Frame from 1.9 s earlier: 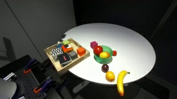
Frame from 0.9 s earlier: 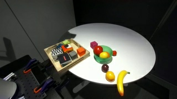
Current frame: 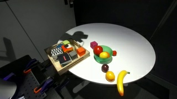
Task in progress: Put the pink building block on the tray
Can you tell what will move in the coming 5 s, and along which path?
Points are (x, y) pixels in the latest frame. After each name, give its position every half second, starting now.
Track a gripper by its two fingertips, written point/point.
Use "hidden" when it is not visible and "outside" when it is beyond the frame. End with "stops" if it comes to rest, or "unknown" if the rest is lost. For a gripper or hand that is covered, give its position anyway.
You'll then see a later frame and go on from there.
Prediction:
gripper: (71, 8)/(67, 5) (80, 16)/(75, 13) (87, 24)/(81, 21) (91, 25)/(84, 22) (91, 26)/(84, 23) (93, 33)/(86, 29) (95, 38)/(88, 35) (97, 41)/(91, 37) (97, 42)/(91, 39) (97, 44)/(92, 40) (98, 45)/(93, 42)

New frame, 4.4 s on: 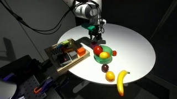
pink building block: (94, 45) (94, 45) (94, 45) (95, 45) (94, 40) (91, 39) (87, 40) (83, 42) (77, 43) (76, 46) (75, 47)
gripper: (97, 43)/(91, 40) (98, 45)/(92, 41) (97, 46)/(94, 44) (98, 45)/(95, 43) (98, 40)/(94, 38) (95, 39)/(92, 37) (91, 41)/(87, 39) (86, 41)/(83, 40) (81, 43)/(77, 41) (77, 44)/(71, 42) (77, 42)/(69, 39)

